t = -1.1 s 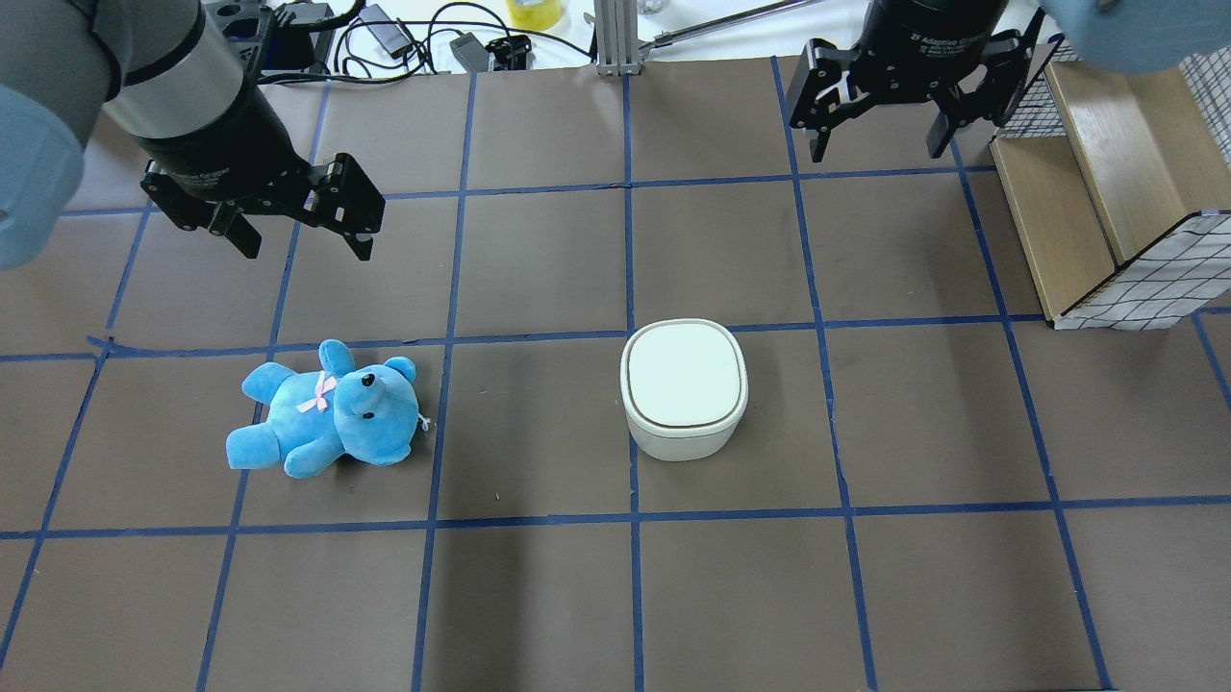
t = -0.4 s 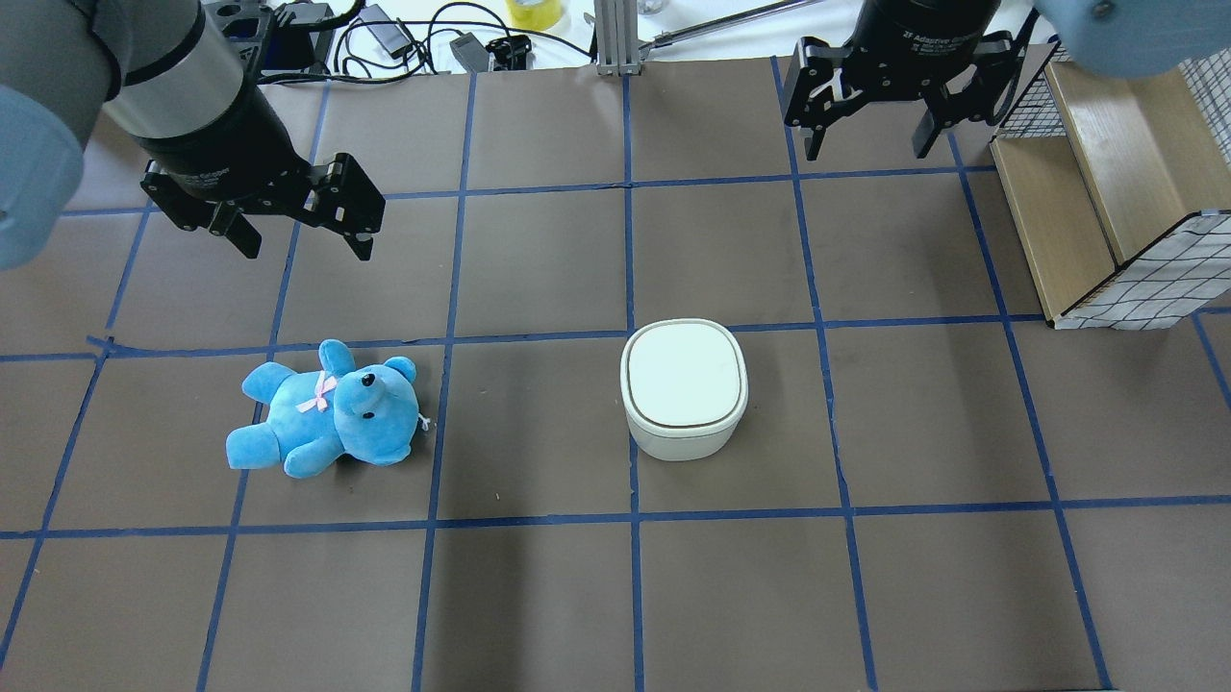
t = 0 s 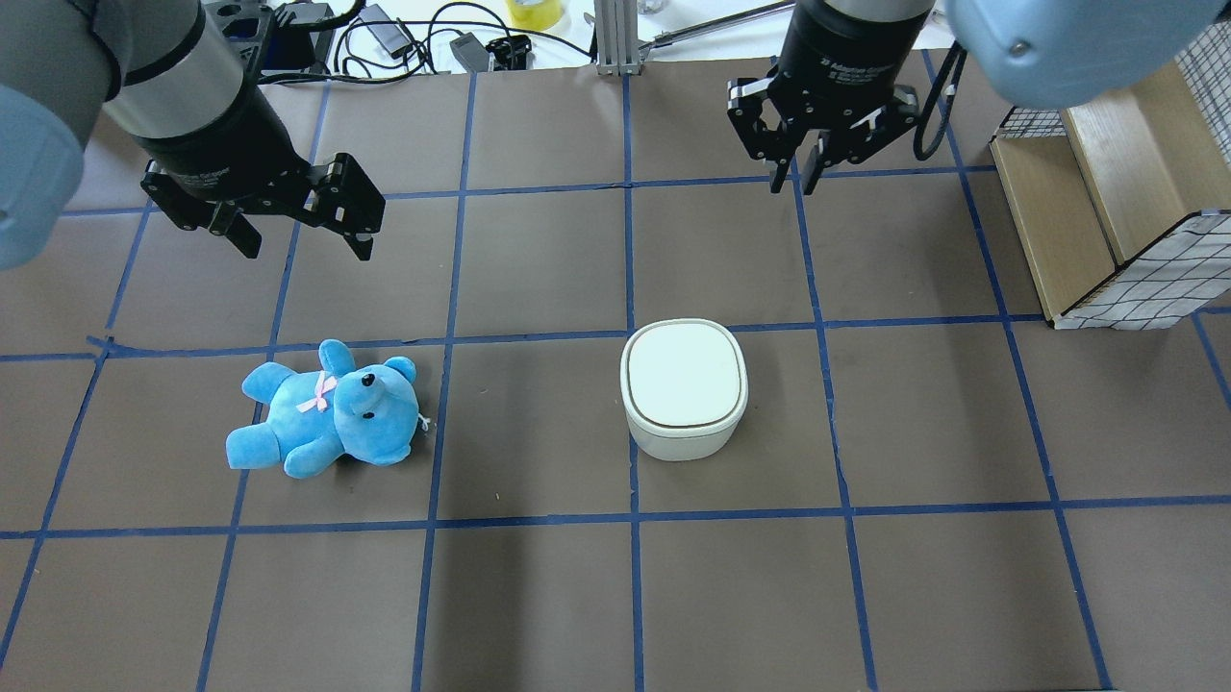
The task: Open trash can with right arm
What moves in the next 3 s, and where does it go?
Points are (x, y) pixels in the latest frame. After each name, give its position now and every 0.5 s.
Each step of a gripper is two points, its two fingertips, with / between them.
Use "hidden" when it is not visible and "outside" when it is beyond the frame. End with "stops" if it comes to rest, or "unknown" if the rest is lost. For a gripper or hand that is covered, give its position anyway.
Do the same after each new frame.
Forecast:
white trash can lid: (683, 373) (683, 373) (683, 373) (683, 374) (681, 374) (667, 365) (656, 358)
right gripper: (775, 192)/(808, 192) (704, 269)/(714, 269) (694, 354)/(704, 354) (694, 353)/(710, 353) (702, 339)/(730, 339) (756, 246)/(833, 245) (798, 173)/(916, 171)

